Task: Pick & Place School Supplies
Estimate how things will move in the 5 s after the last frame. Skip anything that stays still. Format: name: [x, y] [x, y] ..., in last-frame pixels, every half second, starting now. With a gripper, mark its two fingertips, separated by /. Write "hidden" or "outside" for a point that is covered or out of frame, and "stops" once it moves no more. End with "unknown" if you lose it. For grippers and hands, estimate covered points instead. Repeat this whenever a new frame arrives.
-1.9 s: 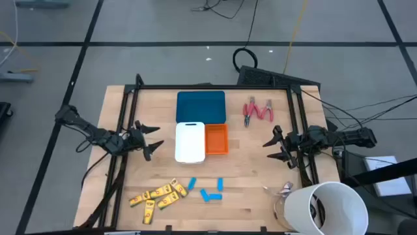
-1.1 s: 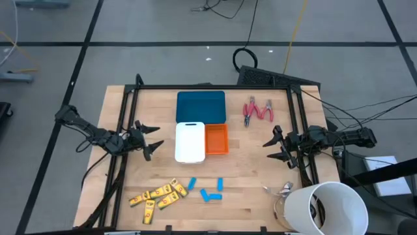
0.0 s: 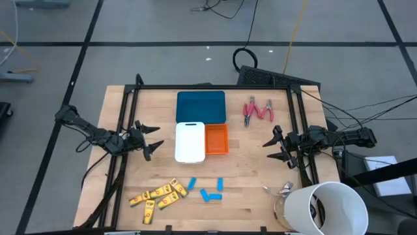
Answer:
pink-handled cutting pliers: [267, 110] [267, 110] [267, 110] [267, 110] [267, 110] [267, 110] [267, 110] [267, 110] [266, 110] [263, 106] [259, 97]
robot's right gripper: [265, 157]/[262, 149] [267, 156]/[263, 146] [268, 154]/[264, 146] [263, 118]/[268, 111] [257, 100]/[265, 96] [266, 111]/[275, 109] [267, 116]/[276, 115] [268, 116]/[275, 116] [269, 116]/[273, 115] [269, 114]/[270, 114] [264, 105]/[265, 105]

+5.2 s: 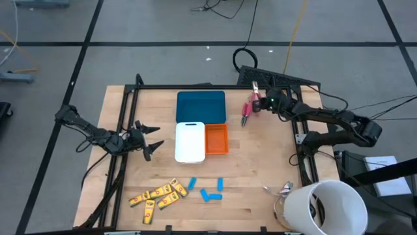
pink-handled cutting pliers: [257, 94] [244, 93] [231, 101] [218, 100] [210, 104] [211, 107] [212, 111] stops
robot's right gripper: [258, 99]/[260, 99] [245, 97]/[247, 97] [234, 103]/[235, 101] [222, 102]/[223, 100] [215, 106]/[215, 105] [216, 108]/[218, 107] [216, 108]/[218, 106] [214, 106]/[217, 103] [233, 98]/[238, 93] [250, 102]/[256, 99] [248, 110]/[257, 106]

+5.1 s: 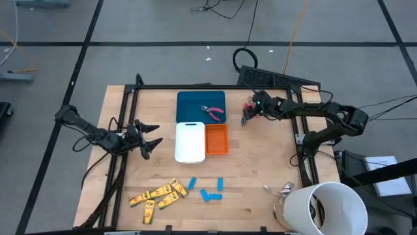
narrow pink-handled pliers: [246, 114] [245, 114] [245, 114] [245, 114] [245, 114] [244, 114] [245, 114] [245, 114] [243, 112] [240, 111] [237, 106]
robot's right gripper: [248, 110]/[257, 106] [245, 108]/[253, 105] [242, 110]/[250, 107] [239, 110]/[247, 108] [240, 110]/[246, 108] [241, 110]/[246, 108] [241, 110]/[245, 109] [242, 110]/[244, 109] [242, 110]/[244, 109] [237, 108]/[239, 106] [233, 105]/[235, 103]

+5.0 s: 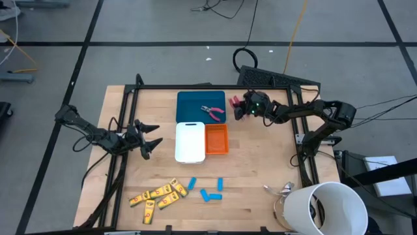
narrow pink-handled pliers: [237, 106] [234, 103] [227, 99] [220, 94] [213, 93] [206, 99] [205, 105] [205, 106] [205, 108] [206, 113] [205, 116]
robot's right gripper: [233, 105]/[235, 103] [230, 103]/[231, 101] [225, 99]/[226, 97] [218, 92]/[220, 90] [214, 92]/[215, 90] [202, 100]/[203, 97] [207, 104]/[208, 101] [205, 101]/[207, 99] [204, 110]/[205, 107] [203, 115]/[205, 113] [203, 117]/[204, 114]

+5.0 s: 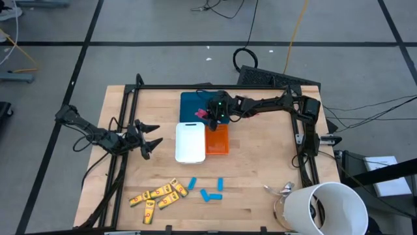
pink-handled flat-nose pliers: [249, 106] [249, 106] [249, 106] [249, 106] [249, 106] [249, 106] [248, 106] [248, 106] [245, 106] [241, 104] [235, 103]
robot's right gripper: [203, 117]/[204, 114] [203, 116]/[206, 111] [216, 107]/[220, 101] [236, 108]/[241, 104] [249, 109]/[255, 105] [252, 111]/[258, 108] [252, 112]/[256, 110] [253, 112]/[256, 110] [251, 110]/[253, 109] [245, 106]/[246, 105] [240, 99]/[241, 99]

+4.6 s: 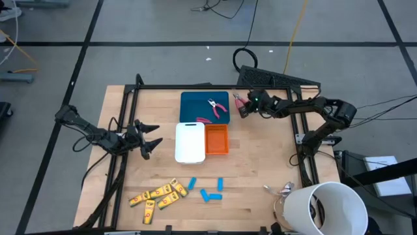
pink-handled flat-nose pliers: [240, 104] [234, 103] [227, 101] [221, 104] [216, 106] [210, 103] [205, 105] [205, 107] stops
robot's right gripper: [244, 104]/[245, 104] [238, 99]/[239, 98] [231, 101]/[232, 99] [226, 106]/[227, 105] [223, 108]/[224, 107] [216, 105]/[217, 103] [211, 107]/[212, 106] [211, 108]/[212, 107] [209, 108]/[213, 103] [207, 126]/[208, 118] [216, 171]/[213, 159]

